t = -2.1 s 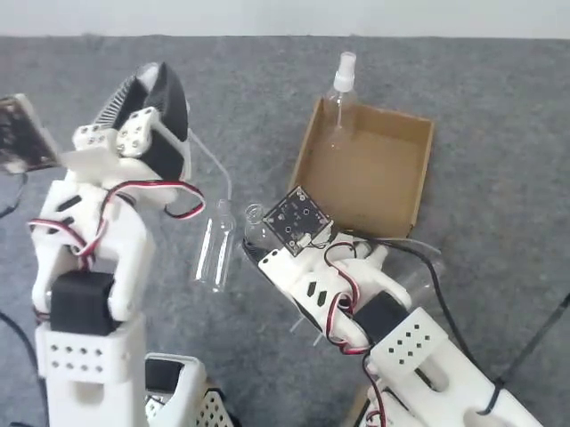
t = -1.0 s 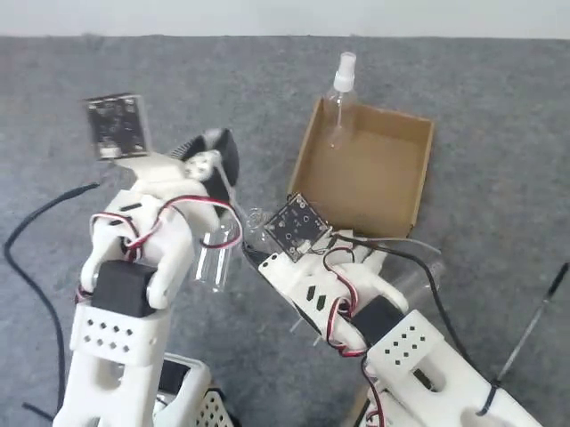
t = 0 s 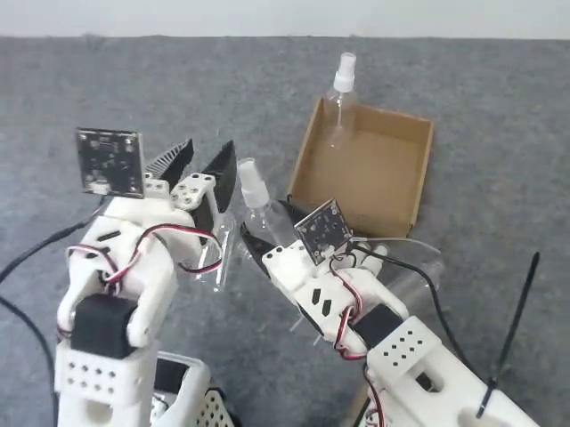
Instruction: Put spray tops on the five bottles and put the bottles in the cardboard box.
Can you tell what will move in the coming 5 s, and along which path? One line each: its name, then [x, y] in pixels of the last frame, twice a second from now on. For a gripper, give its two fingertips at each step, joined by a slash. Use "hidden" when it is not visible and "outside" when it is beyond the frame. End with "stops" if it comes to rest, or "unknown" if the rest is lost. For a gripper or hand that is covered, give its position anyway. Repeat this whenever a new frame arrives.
white spray top with tube: [261, 203] [267, 209] [271, 213] [304, 158] [282, 143] [272, 166] [316, 156] [373, 120] [398, 106] [402, 107] [403, 107]
clear plastic bottle: [272, 231] [274, 234] [276, 237] [308, 192] [288, 179] [274, 197] [313, 183] [369, 143] [393, 128] stops
left gripper: [191, 139]/[232, 140] [206, 149]/[242, 151] [210, 158]/[248, 164] [223, 190]/[267, 201] [235, 199]/[285, 228] [243, 197]/[295, 239] [243, 197]/[285, 229] [240, 196]/[267, 210] [238, 195]/[263, 203] [236, 194]/[269, 204] [235, 194]/[271, 205]
right gripper: [242, 224]/[277, 200] [244, 222]/[281, 201] [245, 224]/[283, 203] [275, 175]/[325, 160] [257, 167]/[307, 152] [247, 180]/[294, 167] [289, 161]/[333, 154] [349, 124]/[388, 122] [373, 108]/[412, 109] [372, 107]/[414, 111] [369, 107]/[418, 112]

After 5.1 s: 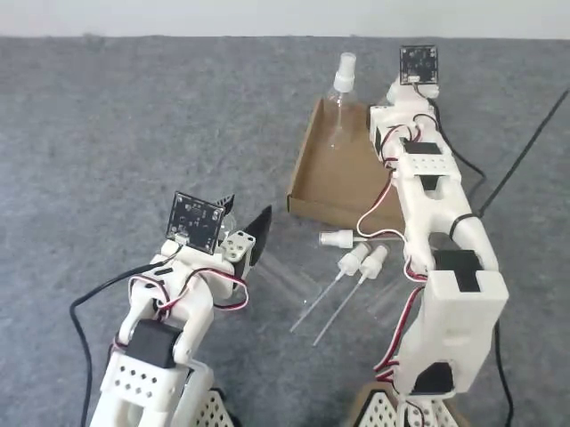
clear plastic bottle: [407, 291] [407, 291] [407, 291] [407, 291] [407, 291] [407, 291] [407, 291] [407, 291] [457, 288] [507, 285] [517, 285]
left gripper: [235, 194]/[271, 205] [235, 194]/[271, 205] [235, 194]/[271, 205] [235, 194]/[271, 205] [235, 194]/[271, 205] [235, 194]/[271, 205] [235, 194]/[271, 205] [235, 194]/[271, 205] [268, 212]/[299, 228] [301, 229]/[328, 251] [315, 231]/[339, 251]
right gripper: [369, 108]/[419, 112] [371, 112]/[424, 116] [371, 112]/[424, 116] [371, 97]/[423, 99] [384, 132]/[436, 132] [381, 207]/[433, 206] [383, 238]/[431, 240] [386, 269]/[429, 273] [437, 280]/[476, 285] [488, 292]/[523, 297] [498, 295]/[532, 300]

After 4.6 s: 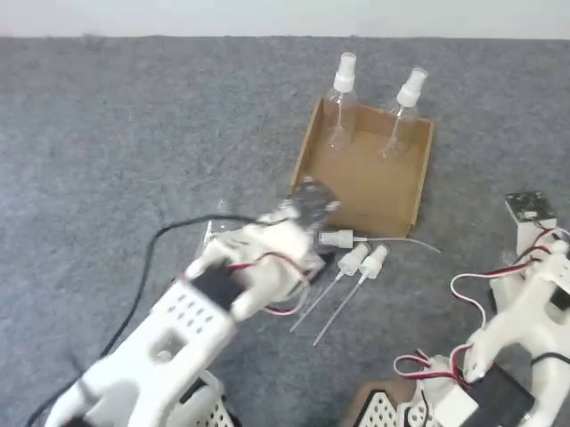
white spray top with tube: [336, 280] [336, 280] [336, 280] [336, 281] [337, 282] [338, 283] [338, 283] [338, 283] [338, 283] [343, 287] [344, 288]
white spray top with tube: [357, 286] [357, 286] [357, 286] [362, 289] [368, 293] [375, 296] stops
left gripper: [307, 233]/[334, 255] [317, 230]/[341, 250] [326, 227]/[348, 244] [328, 229]/[349, 244] [328, 232]/[349, 245] [328, 235]/[348, 246] [328, 234]/[347, 244] [328, 232]/[346, 242] [329, 230]/[345, 239] [323, 233]/[340, 242] [315, 226]/[333, 235]

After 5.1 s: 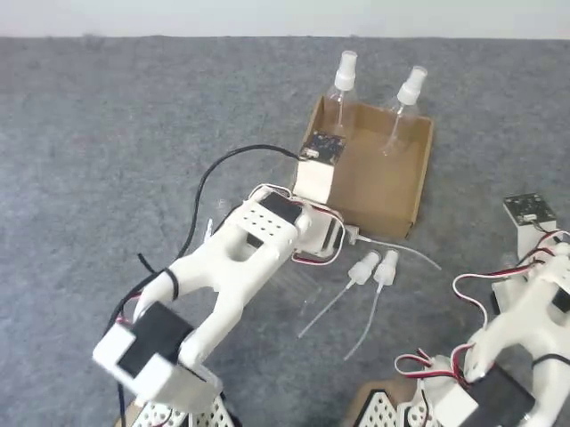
left gripper: [313, 224]/[331, 233] [325, 229]/[343, 238] [327, 228]/[345, 237] [328, 227]/[346, 236] [330, 227]/[348, 236] [332, 235]/[350, 248] [330, 247]/[348, 263] [346, 253]/[363, 270] [355, 261]/[371, 276] [354, 259]/[368, 272] [236, 208]/[254, 215]

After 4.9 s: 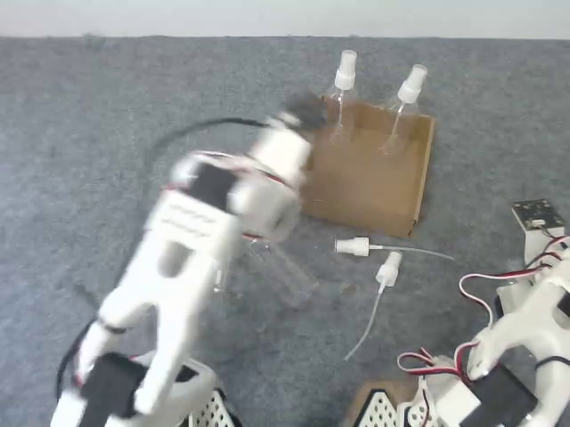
white spray top with tube: hidden hidden [169, 229] [162, 227] [155, 225] hidden [164, 244] [166, 250] [164, 251] [156, 247] [158, 238]
left gripper: [260, 212]/[278, 220] [139, 194]/[159, 197] [173, 206]/[192, 212] [168, 198]/[188, 203] [164, 189]/[184, 194] [174, 203]/[195, 208] [169, 207]/[189, 212] [170, 213]/[190, 217] [167, 218]/[189, 223] [159, 217]/[180, 221] [173, 206]/[194, 210]
right gripper: [501, 300]/[535, 305] [501, 300]/[535, 305] [499, 295]/[533, 302] [500, 295]/[534, 302] [501, 294]/[535, 301] [501, 294]/[535, 301] [501, 294]/[534, 302] [501, 294]/[534, 302] [501, 294]/[534, 302] [501, 293]/[535, 300] [496, 284]/[531, 292]

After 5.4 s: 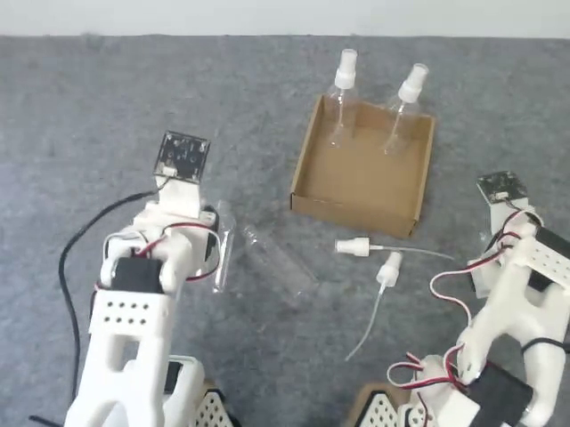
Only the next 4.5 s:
white spray top with tube: hidden hidden hidden hidden hidden [175, 182] [181, 165] [188, 142] [210, 150] [213, 150]
clear plastic bottle: [494, 265] [497, 255] [499, 248] [498, 244] [447, 239] [320, 230] [275, 235] [249, 244] stops
left gripper: [186, 212]/[209, 212] [186, 212]/[209, 212] [186, 212]/[209, 213] [187, 212]/[210, 213] [180, 193]/[204, 193] [164, 146]/[190, 146] [160, 114]/[187, 112] [159, 85]/[188, 81] [187, 98]/[213, 94] [190, 97]/[217, 93]
right gripper: [476, 273]/[510, 278] [479, 260]/[514, 265] [481, 248]/[516, 254] [480, 240]/[516, 247] [427, 236]/[464, 235] [296, 238]/[333, 217] [248, 242]/[286, 218] [222, 247]/[259, 223] stops

